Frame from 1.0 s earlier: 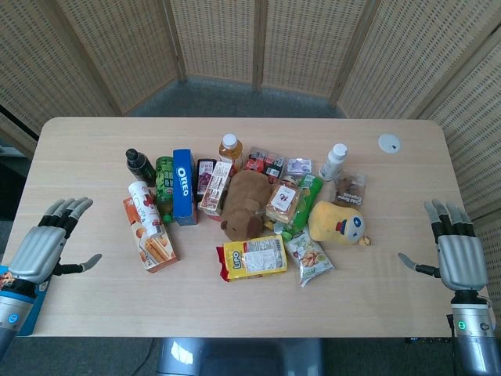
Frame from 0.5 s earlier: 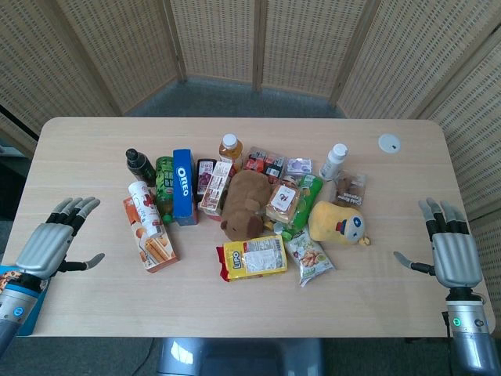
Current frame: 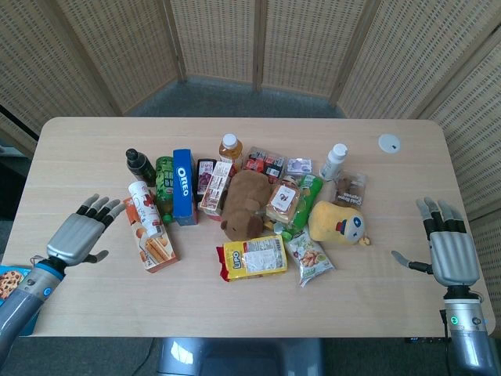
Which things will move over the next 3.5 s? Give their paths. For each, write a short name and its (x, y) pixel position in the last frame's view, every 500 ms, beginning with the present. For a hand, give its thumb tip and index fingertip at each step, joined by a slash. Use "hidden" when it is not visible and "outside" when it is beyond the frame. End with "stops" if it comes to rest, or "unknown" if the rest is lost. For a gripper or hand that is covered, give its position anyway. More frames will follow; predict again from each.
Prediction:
white drink bottle with red label: (146, 209) (146, 209) (146, 209) (142, 213) (146, 203) (144, 193) (134, 172) (114, 148)
green tea bottle: (165, 188) (165, 188) (165, 188) (164, 192) (164, 201) stops
left robot hand: (107, 252)/(125, 205) (134, 238)/(154, 196) (138, 238)/(163, 196) (147, 233)/(167, 201) (154, 222)/(166, 196) (151, 204)/(158, 182) (139, 185)/(145, 163) (117, 162)/(120, 139)
right robot hand: (392, 251)/(417, 200) (402, 254)/(431, 202) (407, 256)/(438, 205) (415, 258)/(449, 208) (414, 257)/(447, 207) stops

